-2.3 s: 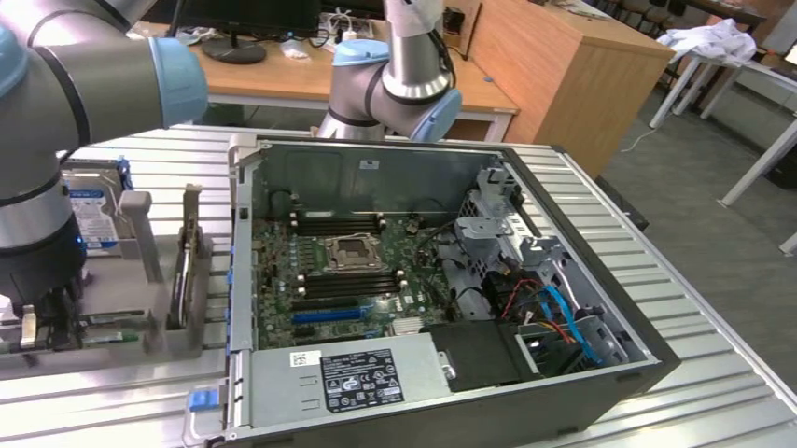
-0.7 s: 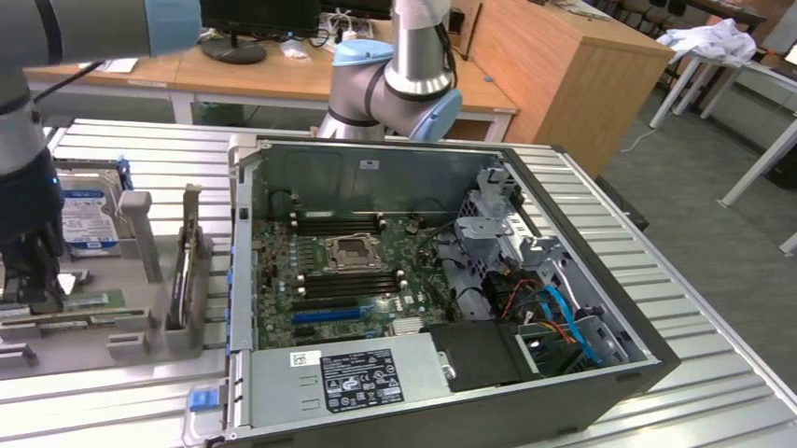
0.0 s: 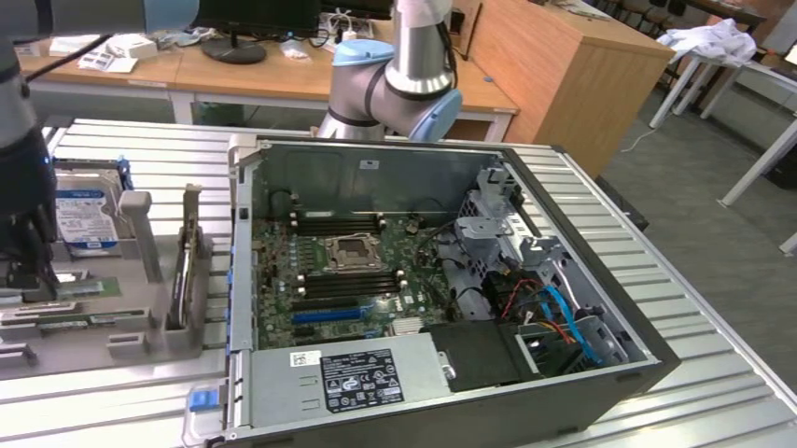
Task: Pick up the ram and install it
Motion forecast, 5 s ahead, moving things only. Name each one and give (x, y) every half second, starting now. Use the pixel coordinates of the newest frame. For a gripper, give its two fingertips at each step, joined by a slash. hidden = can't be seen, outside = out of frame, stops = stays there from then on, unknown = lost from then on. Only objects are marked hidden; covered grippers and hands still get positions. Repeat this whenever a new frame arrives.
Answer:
green RAM stick: (37, 294) (33, 283) (28, 272) (22, 262) (17, 252) (11, 241) (15, 240) (20, 238) (24, 237) (28, 235) (50, 235)
black robot gripper: (37, 300)/(40, 294) (31, 289)/(34, 283) (25, 278)/(28, 272) (20, 268)/(23, 262) (15, 258)/(18, 252) (10, 248)/(12, 241) (15, 246)/(17, 240) (19, 244)/(22, 238) (24, 242)/(27, 236) (29, 241)/(31, 234) (54, 240)/(56, 233)

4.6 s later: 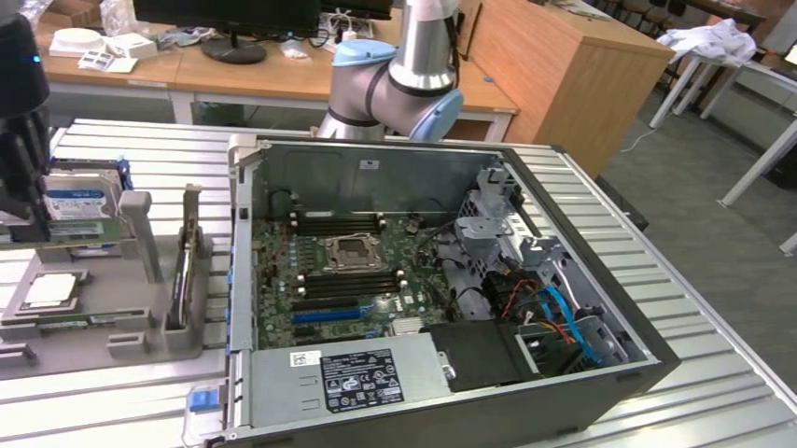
green RAM stick: (29, 235) (55, 234) (82, 234) (109, 233) (141, 233) (172, 232) (199, 231) (225, 231) (248, 229) (270, 228) (293, 227)
black robot gripper: (30, 240)/(32, 234) (60, 239)/(62, 233) (89, 239)/(91, 232) (119, 238)/(120, 232) (152, 237)/(154, 231) (181, 236)/(183, 230) (209, 235)/(210, 229) (234, 235)/(235, 229) (258, 235)/(259, 229) (281, 234)/(283, 228) (304, 233)/(305, 227)

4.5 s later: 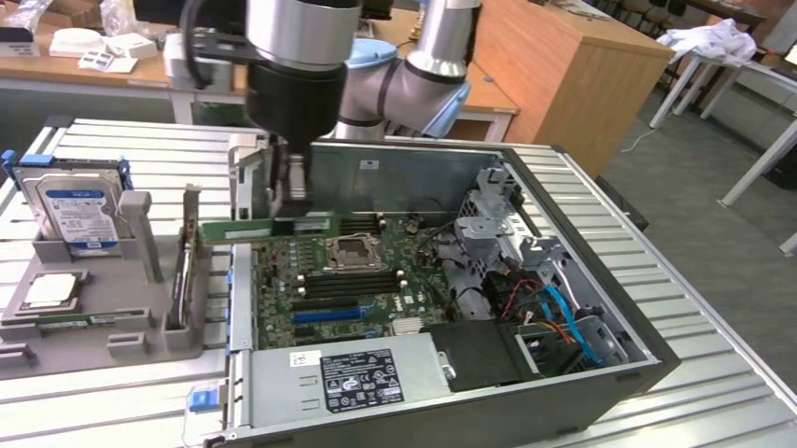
green RAM stick: (270, 228) (293, 227) (315, 227) (337, 227) (351, 223) (358, 218) (365, 213) (373, 208) (376, 202) (374, 195) (375, 194)
black robot gripper: (281, 234)/(283, 228) (304, 233)/(305, 227) (326, 232)/(327, 226) (348, 232)/(350, 226) (362, 228)/(363, 222) (369, 223)/(371, 217) (377, 218)/(378, 212) (384, 212)/(385, 207) (387, 205)/(388, 200) (384, 198)/(385, 193) (385, 197)/(386, 192)

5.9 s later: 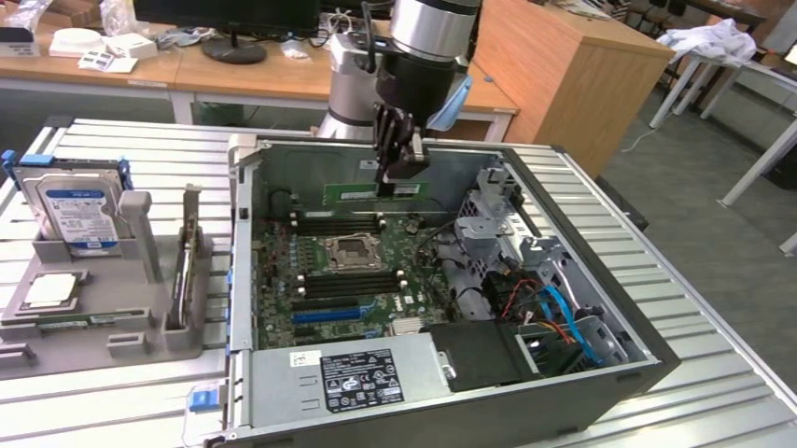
green RAM stick: (375, 194) (374, 196) (374, 198) (374, 200) (373, 204) (373, 210) (372, 215) (371, 220) (370, 225) (368, 229) (366, 234)
black robot gripper: (385, 197)/(386, 192) (384, 199)/(385, 194) (382, 201)/(384, 196) (381, 204)/(383, 199) (381, 208)/(382, 203) (381, 213)/(382, 208) (381, 218)/(382, 213) (381, 223)/(382, 218) (380, 228)/(382, 223) (378, 233)/(380, 228) (377, 238)/(378, 233)

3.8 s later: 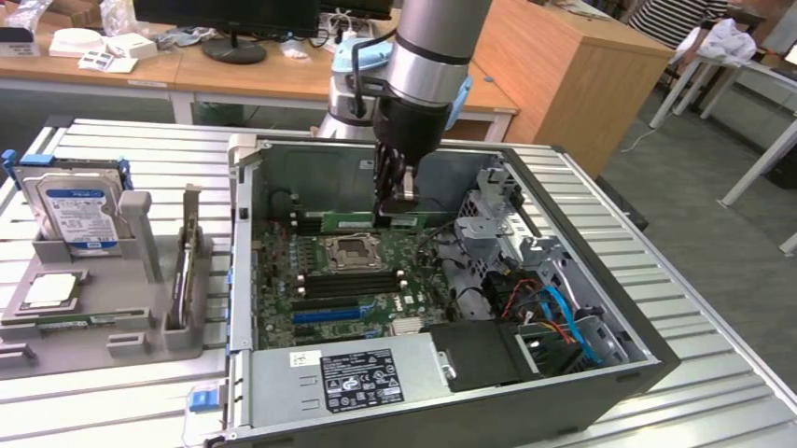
green RAM stick: (371, 223) (369, 227) (367, 232) (365, 237) (362, 241) (361, 246) (360, 250) (359, 255) stops
black robot gripper: (381, 227)/(382, 221) (379, 231)/(380, 226) (377, 236)/(379, 231) (375, 240)/(377, 236) (374, 245)/(375, 240) (372, 249)/(373, 244) (371, 253)/(372, 248) (369, 258)/(370, 253) stops

